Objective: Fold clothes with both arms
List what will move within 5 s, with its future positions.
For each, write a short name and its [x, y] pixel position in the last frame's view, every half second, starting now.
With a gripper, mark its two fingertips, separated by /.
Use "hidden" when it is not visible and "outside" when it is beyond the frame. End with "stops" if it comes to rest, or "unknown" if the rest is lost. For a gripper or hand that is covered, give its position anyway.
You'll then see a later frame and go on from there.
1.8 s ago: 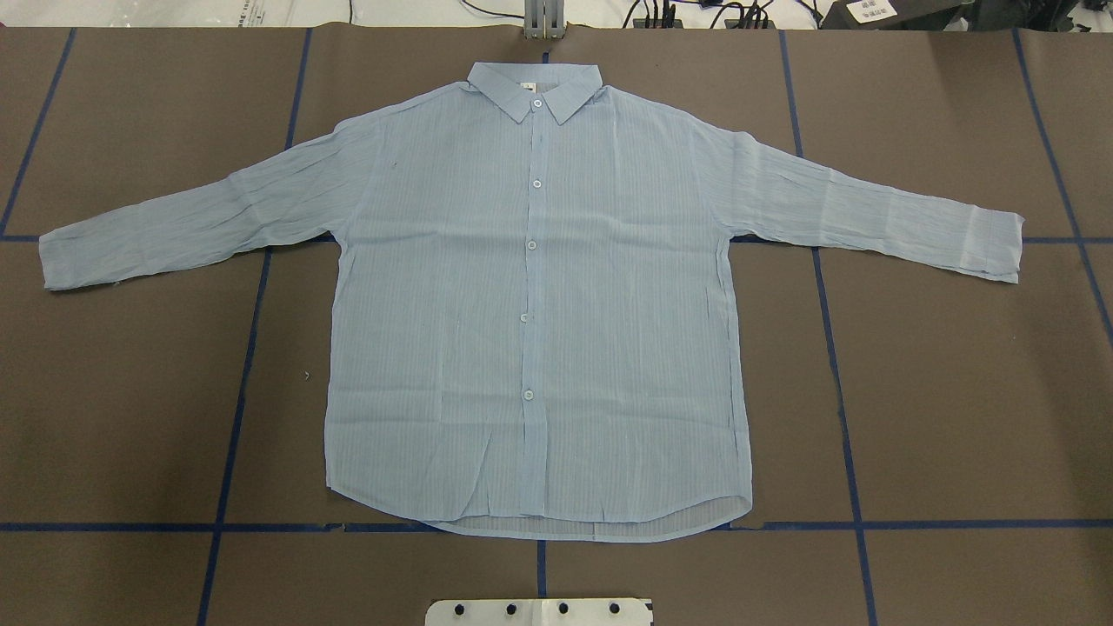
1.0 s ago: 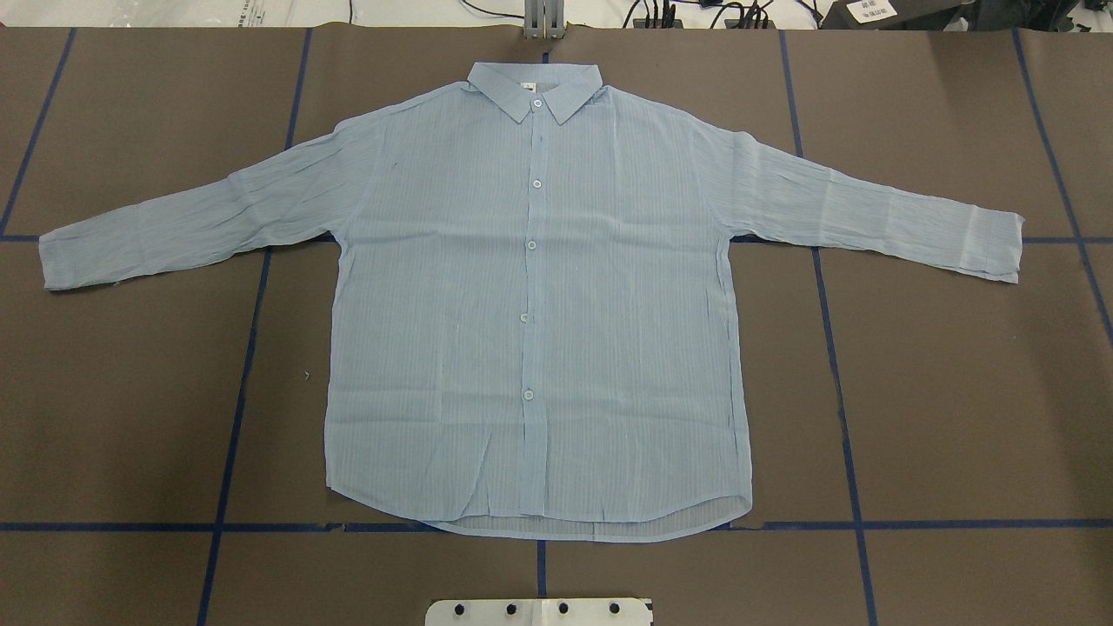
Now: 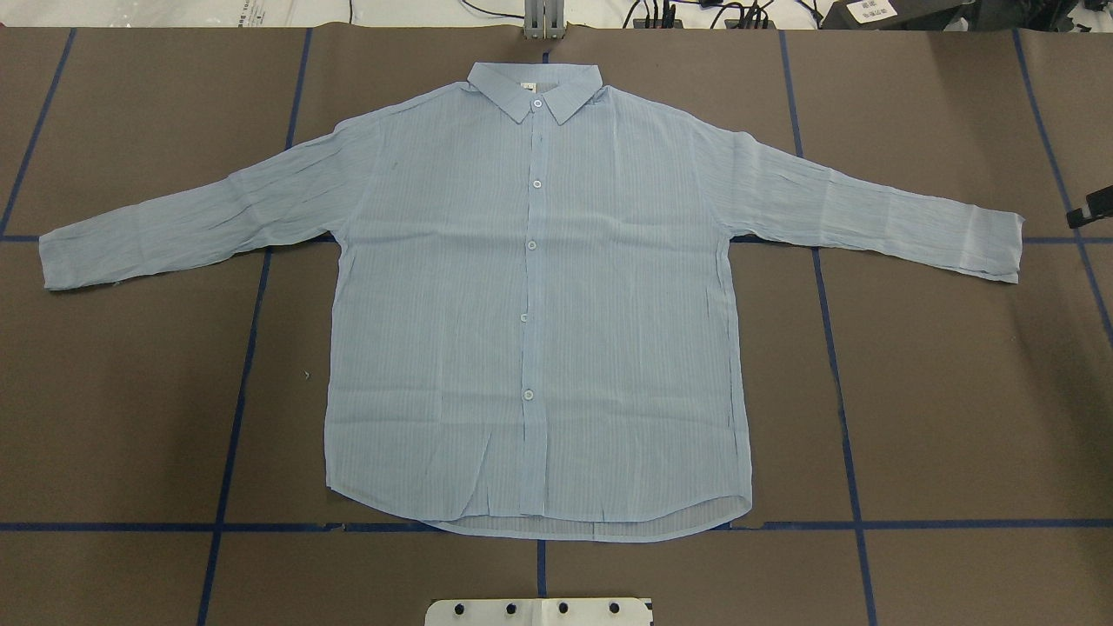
light blue button-up shirt: [534, 294] [534, 294] [534, 294] [534, 294] [534, 294] [534, 294] [534, 294] [534, 294] [531, 293] [520, 292] [507, 295]
robot's right gripper: [1047, 222]/[1098, 220] [975, 241]/[1027, 230] [979, 259]/[1029, 250] [993, 261]/[1038, 255] [994, 259]/[1031, 253] [995, 259]/[1027, 255] [997, 260]/[1019, 257] [1000, 247]/[1000, 247] [999, 196]/[999, 196] [899, 110]/[899, 110] [700, 90]/[700, 90]

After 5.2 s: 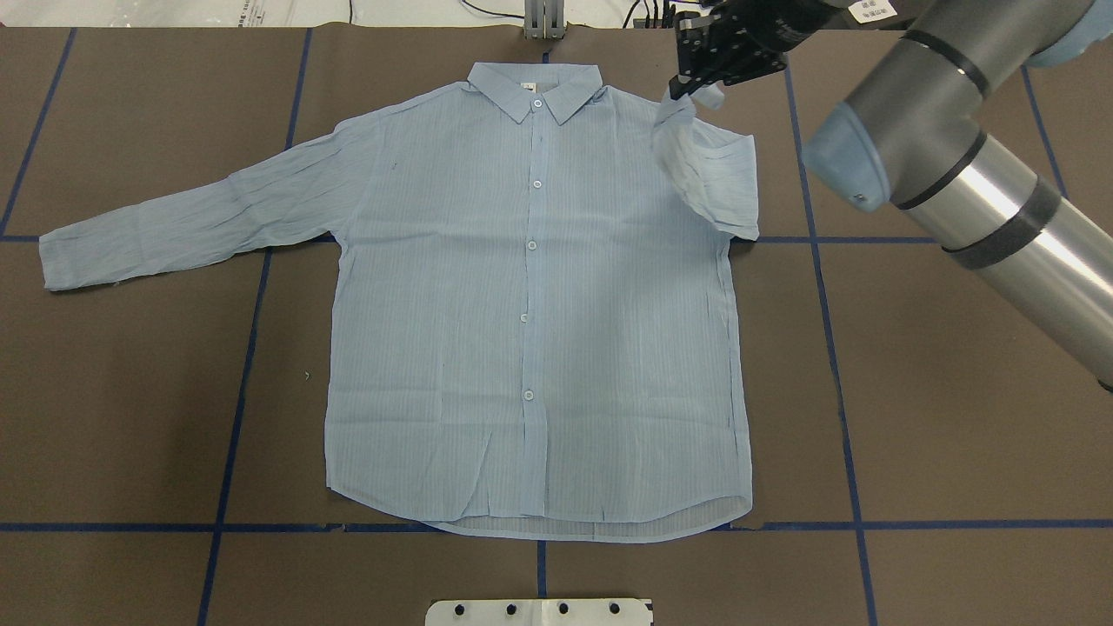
robot's left gripper: outside outside outside outside outside outside outside/[32, 215] outside/[39, 228] [17, 251]/[67, 242] [31, 254]/[73, 247] [35, 253]/[72, 249]
robot's right gripper: [631, 94]/[631, 94] [540, 134]/[540, 134] [480, 168]/[481, 168] [415, 180]/[424, 179] [372, 183]/[425, 175] [389, 170]/[459, 162] [498, 153]/[569, 146] [575, 167]/[646, 156] [584, 172]/[655, 161] stops

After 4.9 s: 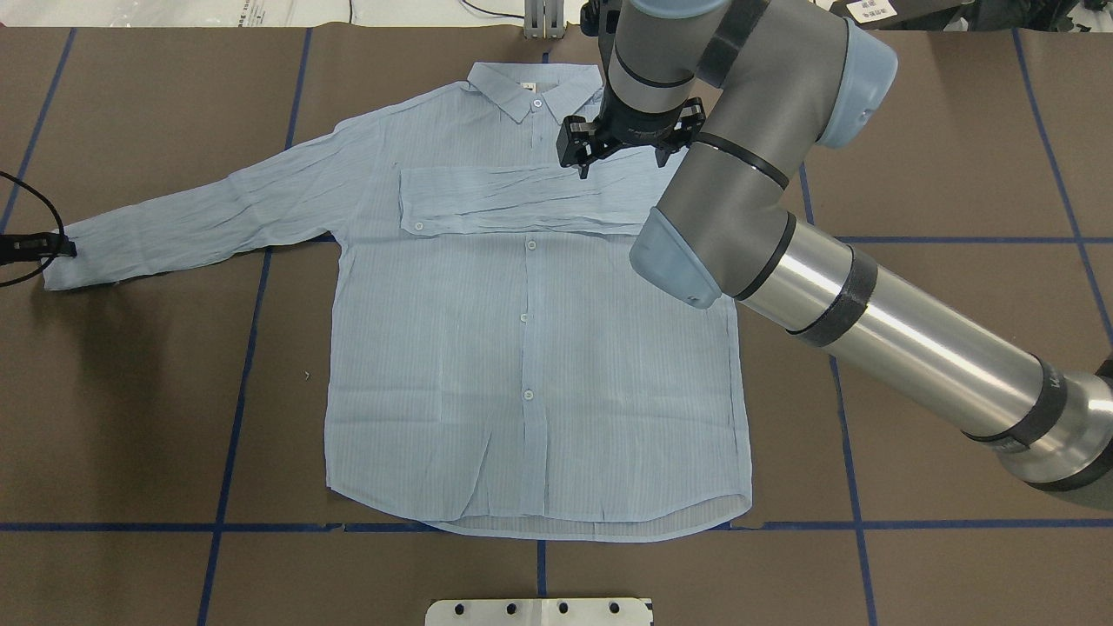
light blue button-up shirt: [494, 301] [494, 301] [494, 301] [494, 301] [494, 301] [495, 301] [514, 303] [528, 308] [531, 310] stops
robot's left gripper: [36, 253]/[72, 249] [32, 255]/[68, 251] [32, 255]/[64, 251] [46, 252]/[55, 251] [55, 240]/[55, 240] [79, 183]/[79, 183] [200, 91]/[200, 91] [335, 36]/[335, 36] [421, 24]/[421, 24] [480, 76]/[480, 76] [580, 126]/[580, 125]
robot's right gripper: [584, 172]/[655, 161] [584, 173]/[655, 161] [586, 174]/[656, 163] [587, 175]/[658, 164] [595, 178]/[666, 167] [676, 202]/[744, 188] [762, 217]/[829, 198] [817, 225]/[883, 205] [831, 231]/[897, 213] stops

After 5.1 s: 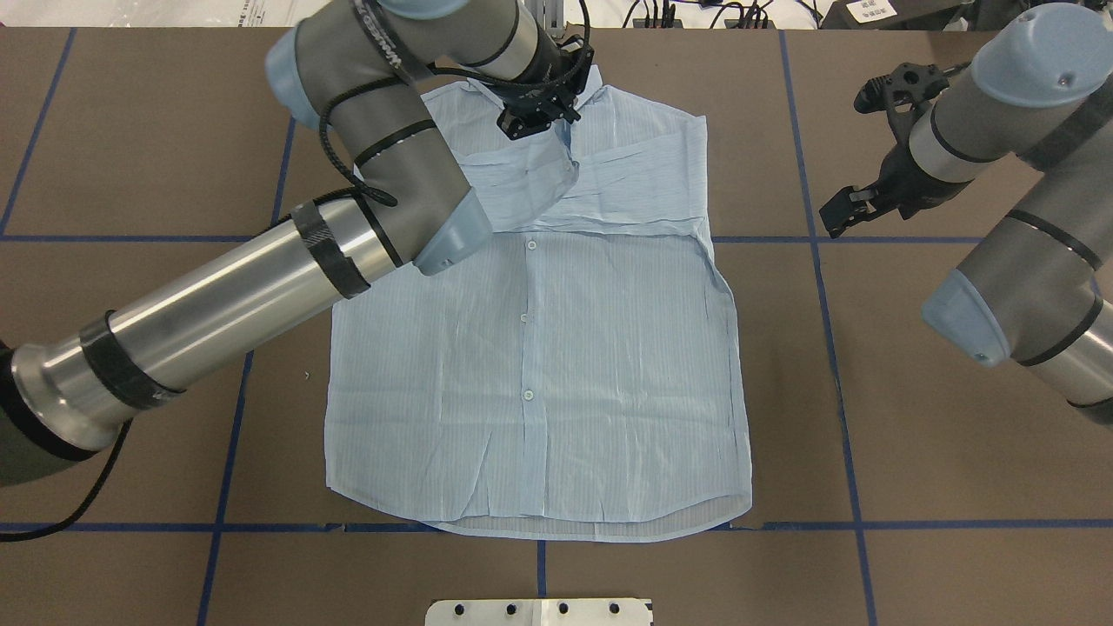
robot's left gripper: [587, 133]/[587, 133] [627, 164]/[628, 163] [627, 184]/[669, 147] [553, 198]/[607, 162] [391, 225]/[454, 207] [272, 265]/[339, 257] [264, 271]/[330, 264] stops
robot's right gripper: [831, 231]/[897, 213] [829, 230]/[895, 212] [824, 228]/[890, 212] [768, 254]/[833, 248] [714, 338]/[779, 339] [701, 420]/[767, 423] [733, 468]/[801, 468] [728, 498]/[794, 496] [715, 504]/[771, 501] [713, 499]/[759, 497] [717, 495]/[763, 494]

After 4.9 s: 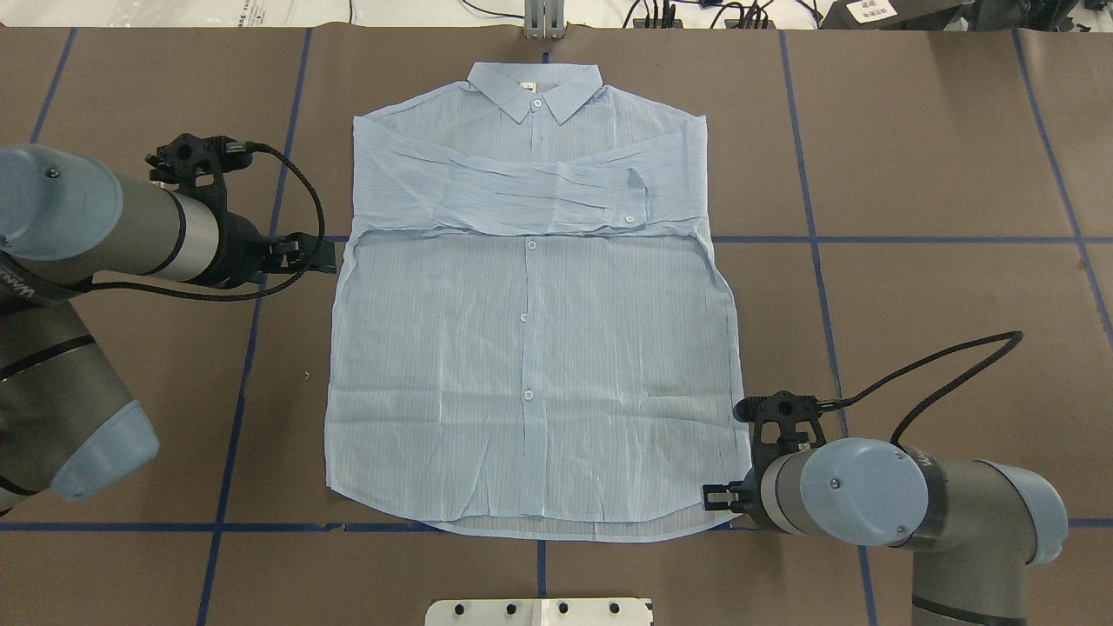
robot's left gripper: [266, 273]/[332, 266] [266, 275]/[332, 267] [266, 276]/[332, 268] [263, 277]/[329, 269] [252, 351]/[318, 331] [314, 449]/[375, 425] [328, 469]/[384, 447] [323, 475]/[374, 455] [325, 478]/[370, 462] [327, 478]/[367, 464] [336, 476]/[358, 468]
robot's right gripper: [717, 496]/[763, 495] [722, 488]/[766, 487] [733, 488]/[753, 487] [738, 482]/[738, 482] [722, 470]/[723, 470] [712, 465]/[712, 465] [701, 462]/[701, 462] stops

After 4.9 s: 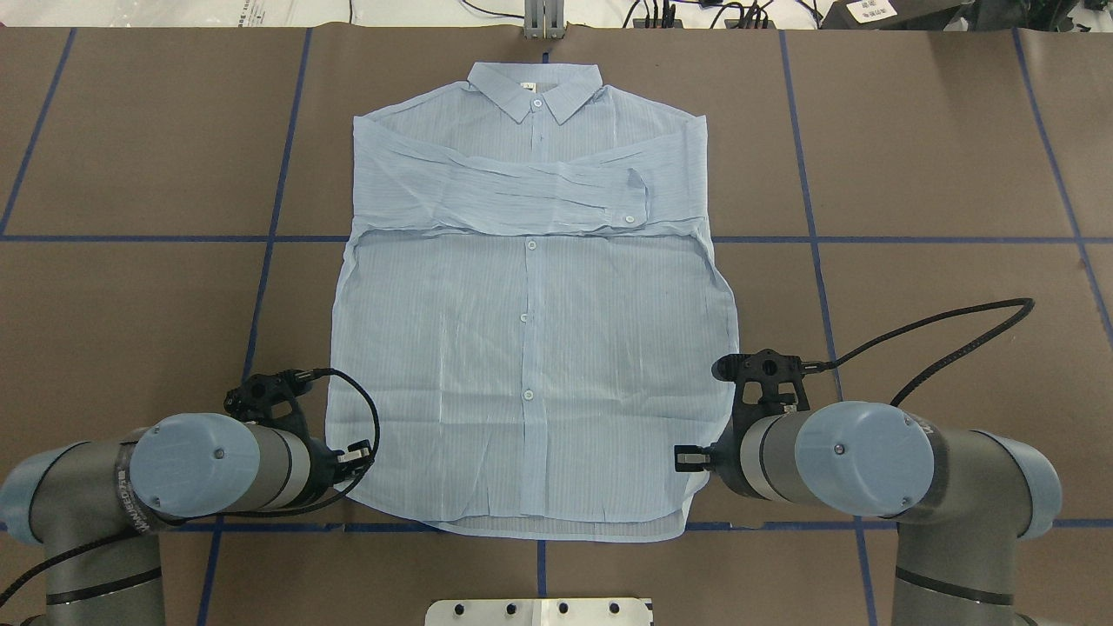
light blue button-up shirt: [532, 311] [532, 311] [531, 310] [530, 306] [529, 300] [529, 284] [529, 280] [529, 271] [529, 244] [530, 220] [526, 196]
robot's left gripper: [333, 477]/[360, 467] [346, 472]/[351, 470] [346, 468]/[347, 468] [330, 462]/[330, 462] [312, 425]/[312, 425] [308, 407]/[309, 407] [313, 415]/[314, 415] [310, 410]/[311, 410] [313, 376]/[314, 376] [328, 284]/[329, 283] [318, 171]/[319, 171]
robot's right gripper: [701, 458]/[702, 458] [702, 457]/[702, 457] [701, 446]/[701, 446] [706, 418]/[706, 418] [720, 394]/[720, 394] [732, 374]/[733, 375] [747, 354]/[747, 354] [752, 345]/[752, 345] [754, 316]/[755, 316] [729, 250]/[730, 250] [713, 169]/[714, 169]

